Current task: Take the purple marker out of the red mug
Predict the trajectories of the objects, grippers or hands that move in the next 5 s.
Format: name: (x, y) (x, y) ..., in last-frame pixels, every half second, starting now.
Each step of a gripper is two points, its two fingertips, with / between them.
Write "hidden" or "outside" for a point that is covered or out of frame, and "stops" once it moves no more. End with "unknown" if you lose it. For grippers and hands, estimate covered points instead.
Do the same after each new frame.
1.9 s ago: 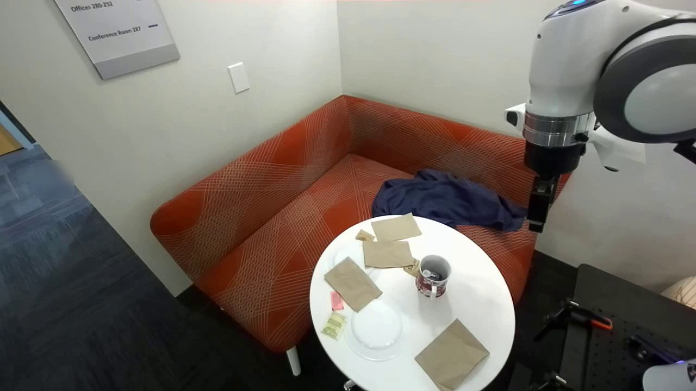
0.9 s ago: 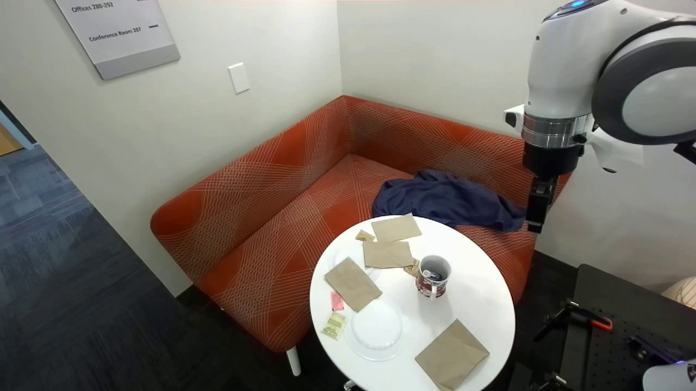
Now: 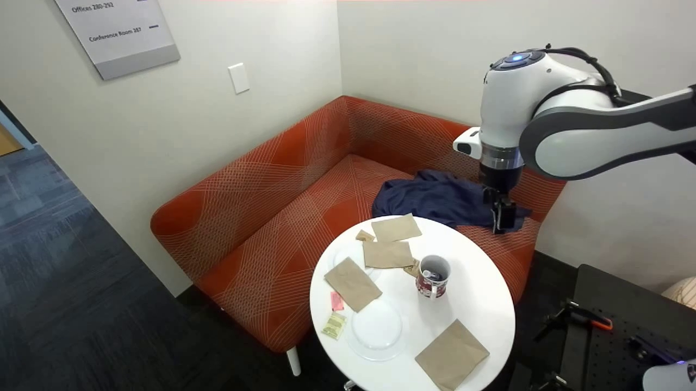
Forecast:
gripper: (486, 203)/(497, 231) (465, 209)/(484, 234) (464, 210)/(484, 235) (459, 211)/(481, 236) (463, 223)/(488, 246) (452, 239)/(472, 261) (448, 255)/(456, 263) (441, 257)/(451, 267) (438, 257)/(448, 268) (438, 261)/(448, 271) (437, 265)/(447, 275)

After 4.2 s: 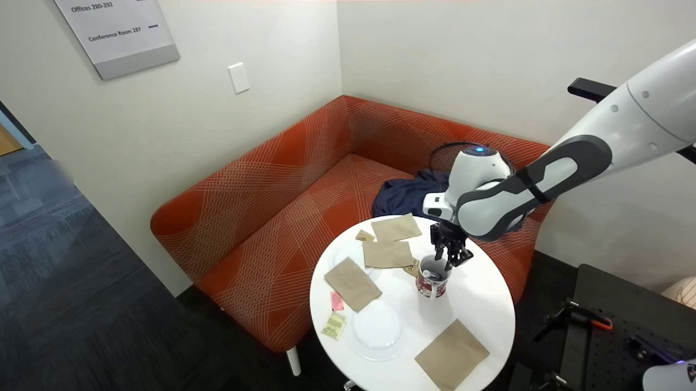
purple marker: (433, 278) (433, 278) (433, 278) (433, 278) (433, 278) (433, 279) (432, 278) (432, 271) (434, 243) (440, 222) (443, 218)
gripper: (438, 258)/(448, 268) (438, 263)/(448, 273) (436, 266)/(445, 275) (436, 267)/(445, 275) (435, 267)/(444, 276) (429, 267)/(439, 277) (428, 273)/(433, 277) (423, 262)/(428, 267) (431, 238)/(436, 243) (435, 216)/(438, 221) (441, 211)/(440, 216)

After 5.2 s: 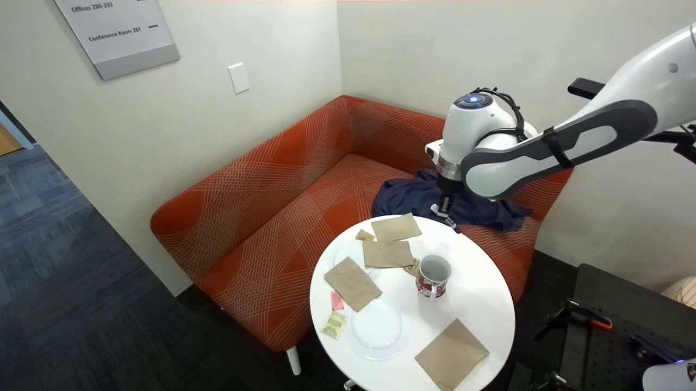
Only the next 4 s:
purple marker: (445, 218) (446, 232) (448, 241) (451, 246) (451, 250) stops
gripper: (442, 213)/(441, 218) (441, 225)/(440, 230) (444, 234)/(442, 238) (447, 239)/(445, 243) (448, 242)/(446, 247) (449, 234)/(443, 249) (446, 213)/(437, 232) (458, 193)/(449, 213) (485, 181)/(477, 205)

